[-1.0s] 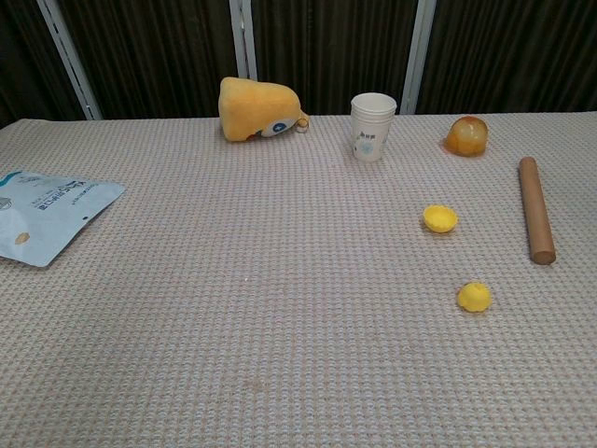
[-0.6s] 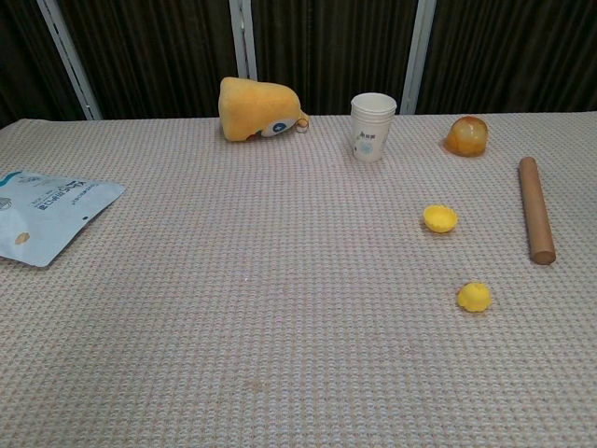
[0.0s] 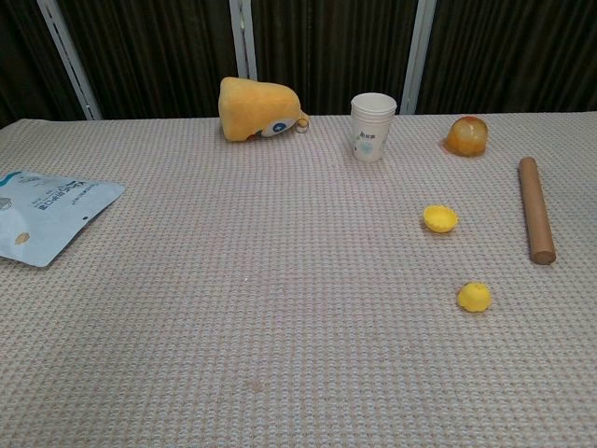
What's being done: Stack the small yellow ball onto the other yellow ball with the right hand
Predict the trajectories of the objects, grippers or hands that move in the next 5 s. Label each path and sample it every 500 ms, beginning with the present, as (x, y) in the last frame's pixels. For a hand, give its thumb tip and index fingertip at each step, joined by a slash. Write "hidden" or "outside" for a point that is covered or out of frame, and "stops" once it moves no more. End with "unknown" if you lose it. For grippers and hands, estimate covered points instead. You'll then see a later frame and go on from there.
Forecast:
small yellow chick-shaped ball: (474, 297) (474, 297) (474, 297) (474, 297) (474, 297) (474, 297) (474, 297) (474, 296) (477, 292) (479, 287) (460, 258)
right robot hand: outside outside (524, 307)/(483, 214) (455, 309)/(427, 234) (450, 311)/(428, 258) (459, 321)/(442, 276) (462, 322)/(451, 285) (468, 315)/(458, 282) (476, 310)/(467, 277) (480, 305)/(470, 273) (462, 276)/(452, 243)

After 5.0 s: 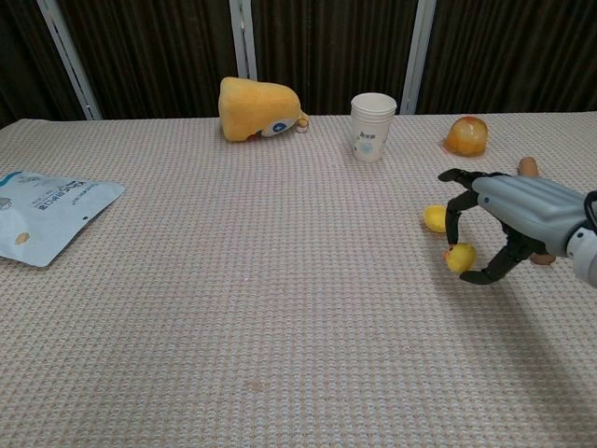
small yellow chick-shaped ball: (460, 258) (420, 231) (419, 219) (425, 212) (431, 212) (433, 206) (434, 200) stops
yellow half-ball shell: (440, 218) (440, 218) (440, 218) (440, 218) (439, 213) (437, 208) stops
right robot hand: (462, 276)/(452, 243) (422, 248)/(413, 217) (421, 235)/(413, 206) (426, 227)/(418, 200) (433, 225)/(425, 199) (437, 219)/(428, 193) (437, 212)/(427, 187) (436, 213)/(427, 188) (440, 209)/(430, 186) (447, 205)/(434, 182) (456, 203)/(438, 175)

